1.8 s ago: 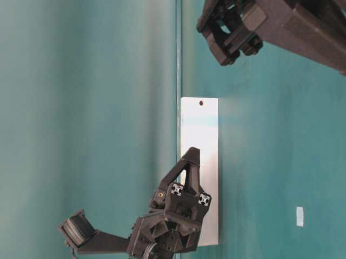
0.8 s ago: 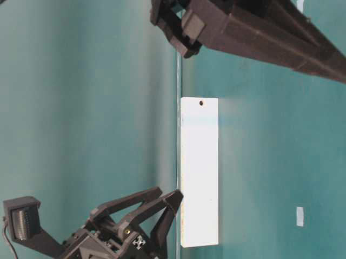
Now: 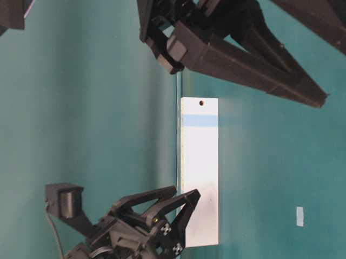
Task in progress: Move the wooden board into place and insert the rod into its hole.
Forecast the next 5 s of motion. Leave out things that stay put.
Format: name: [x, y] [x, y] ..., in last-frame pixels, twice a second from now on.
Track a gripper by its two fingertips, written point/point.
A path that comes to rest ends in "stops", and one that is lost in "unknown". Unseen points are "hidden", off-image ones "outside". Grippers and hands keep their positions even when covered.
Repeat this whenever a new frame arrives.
white wooden board with blue tape: [200, 172] [200, 172] [199, 172] [192, 170] [173, 162] [189, 147] [217, 118] [243, 98] [256, 99] [264, 106] [269, 112]
left gripper: [198, 193]/[175, 189] [209, 188]/[183, 187] [217, 185]/[192, 185] [209, 183]/[201, 183] [192, 175]/[186, 176] [211, 160]/[204, 162] [241, 137]/[233, 139] [271, 116]/[262, 120] [285, 117]/[276, 120] [292, 127]/[282, 130] [297, 134]/[287, 137]
right gripper: [324, 101]/[345, 73] [324, 102]/[345, 75] [324, 104]/[345, 77] [327, 104]/[345, 76] [325, 99]/[345, 71] [307, 85]/[345, 57] [312, 43]/[345, 20] [321, 17]/[345, 0] stops

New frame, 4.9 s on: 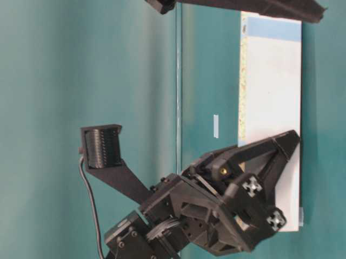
left gripper: [298, 135]/[288, 138] [293, 133]/[283, 136] [285, 130]/[273, 133] [270, 128]/[255, 130] [236, 164]/[219, 160] [228, 214]/[211, 205] [238, 244]/[220, 232] [238, 252]/[220, 238] outside outside outside
right gripper: [322, 16]/[345, 0] [320, 17]/[345, 0] [318, 20]/[345, 0] [314, 23]/[345, 0] [311, 32]/[345, 3] [327, 90]/[345, 48] [345, 158]/[345, 107] [345, 180]/[345, 134] [345, 183]/[345, 145] [345, 182]/[345, 156] [345, 181]/[345, 165]

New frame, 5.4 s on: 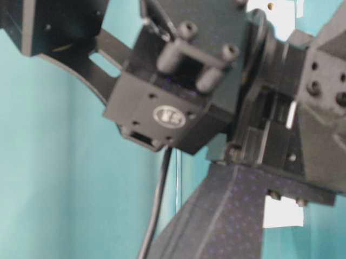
short wooden rod: hidden hidden [287, 169] [147, 143] [105, 96] [119, 69] [141, 47] [166, 42] [187, 38] [212, 42] [231, 38]
left gripper: outside outside [244, 258]/[222, 248] [259, 244]/[234, 231] [278, 191]/[249, 187] [287, 172]/[266, 171] [294, 161]/[284, 162] stops
right gripper: [345, 181]/[345, 168] [345, 189]/[345, 177] [291, 202]/[278, 183] [141, 165]/[140, 151] [95, 114]/[99, 103] [108, 85]/[113, 76] [129, 61]/[134, 53] [154, 53]/[160, 46] [175, 49]/[181, 42] [201, 52]/[206, 45] [219, 48]/[225, 42]

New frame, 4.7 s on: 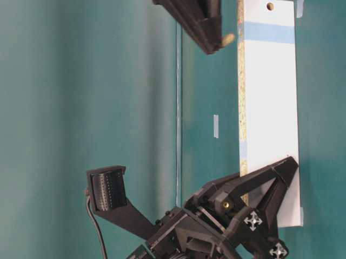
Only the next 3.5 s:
short wooden rod: [225, 42] [235, 36] [233, 33] [237, 33] [241, 34] stops
right gripper: [214, 51]/[219, 44] [223, 46]/[230, 40] [220, 37]/[227, 31] [228, 36]/[235, 31] [234, 39]/[241, 33] [235, 37]/[248, 29] [235, 33]/[257, 21] [235, 30]/[264, 16]

